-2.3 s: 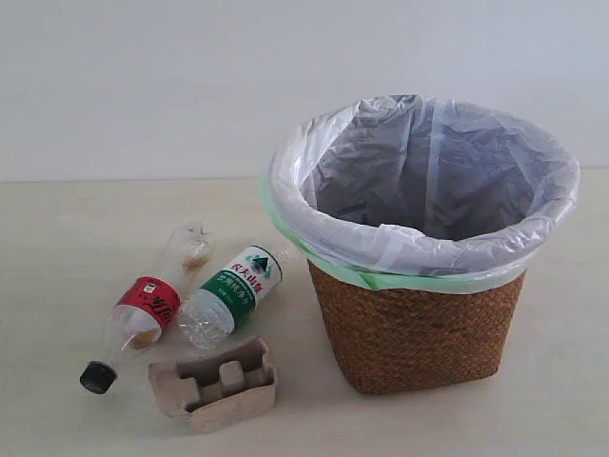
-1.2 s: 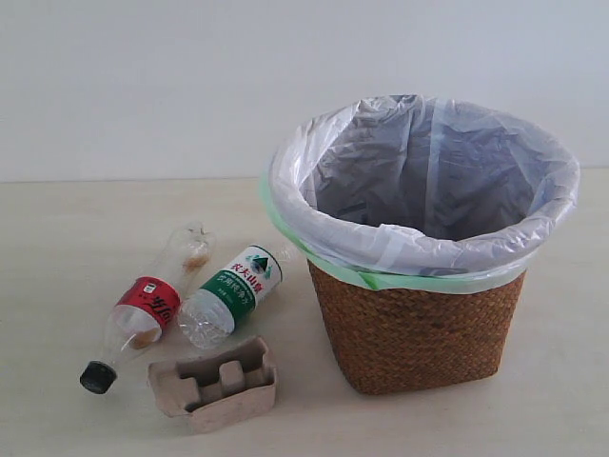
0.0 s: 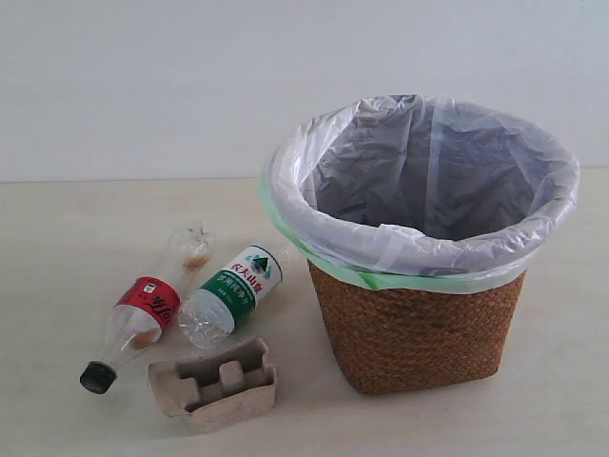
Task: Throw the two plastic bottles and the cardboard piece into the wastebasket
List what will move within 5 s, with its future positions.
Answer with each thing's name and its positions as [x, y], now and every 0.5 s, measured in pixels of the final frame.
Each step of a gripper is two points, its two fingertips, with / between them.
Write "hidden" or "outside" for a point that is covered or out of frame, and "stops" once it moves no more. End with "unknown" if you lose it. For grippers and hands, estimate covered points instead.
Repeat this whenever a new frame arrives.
red-label cola bottle: [149, 304] [149, 304] [149, 304] [149, 304] [146, 302] [142, 300] [116, 280] [44, 245] [20, 225] [27, 214] [261, 138]
robot's left gripper: outside [50, 232]/[105, 226] [106, 260]/[156, 273] [123, 278]/[172, 288] [128, 295]/[176, 304] [124, 304]/[171, 317] [128, 299]/[162, 310] [44, 255]/[87, 256] outside outside [309, 6]/outside

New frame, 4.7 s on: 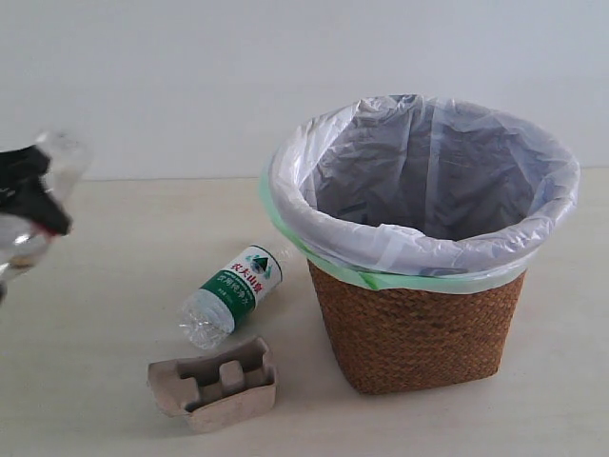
red-label cola bottle: [30, 209] [414, 90] [422, 246] stops
robot's left gripper: [27, 232]/[71, 215] outside [174, 74]/[231, 67] [113, 231]/[166, 243] [90, 351]/[140, 369] [167, 371]/[204, 403] [180, 359]/[197, 410] [222, 304]/[231, 359] [233, 326]/[241, 380] [244, 327]/[256, 378] [242, 332]/[254, 383]

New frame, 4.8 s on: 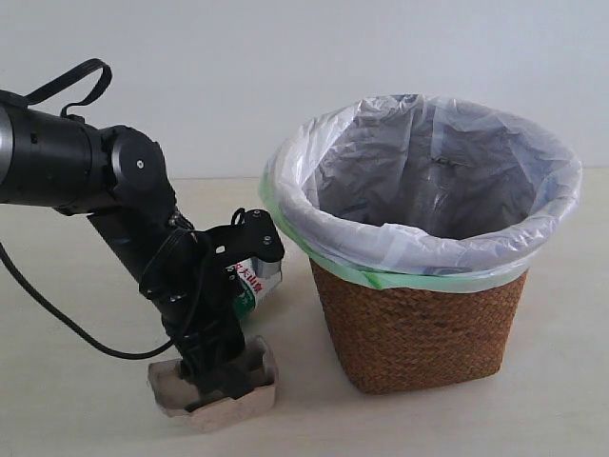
moulded cardboard tray: [214, 385] [214, 385] [214, 385] [214, 385] [214, 385] [214, 385] [214, 385] [216, 388] [155, 378] [40, 313] [6, 276]
robot's left gripper: [244, 327]/[257, 378] [239, 336]/[254, 385] [237, 336]/[253, 385] [235, 332]/[255, 390] [230, 346]/[251, 405] [233, 336]/[255, 395] [232, 342]/[256, 400] [236, 372]/[248, 405] [211, 389]/[222, 417] [34, 304]/[60, 327] outside

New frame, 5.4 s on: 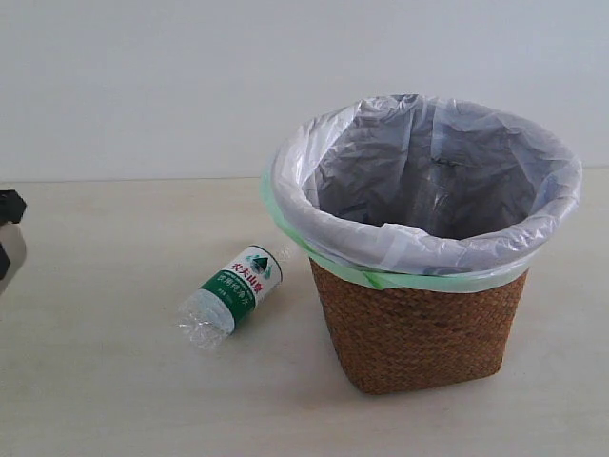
green-label water bottle: [241, 288] [241, 288] [241, 288] [241, 288] [241, 288] [241, 288] [241, 288] [241, 288] [241, 288] [241, 288] [225, 277]
robot's left gripper: outside/[14, 257] outside [40, 247]/[73, 242] outside [147, 116]/[219, 128] [138, 216]/[191, 251] [186, 254]/[236, 282] [217, 259]/[263, 285] [222, 279]/[267, 306] [222, 292]/[266, 319] [226, 288]/[257, 309]

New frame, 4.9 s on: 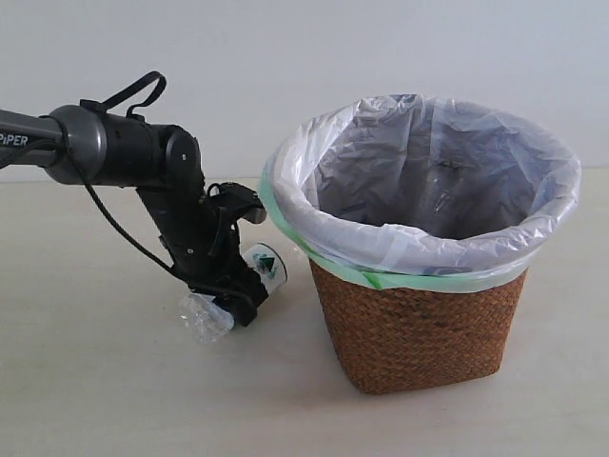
green-label water bottle: [244, 286] [152, 244] [22, 186] [120, 109] [348, 89] [422, 195] [427, 199] stops
robot's left gripper: [228, 291]/[259, 311] [153, 267]/[188, 285] outside [165, 139]/[184, 105] [221, 47]/[283, 1] [67, 138]/[100, 139] [67, 229]/[71, 229] [51, 234]/[55, 233] [34, 208]/[37, 206] outside outside

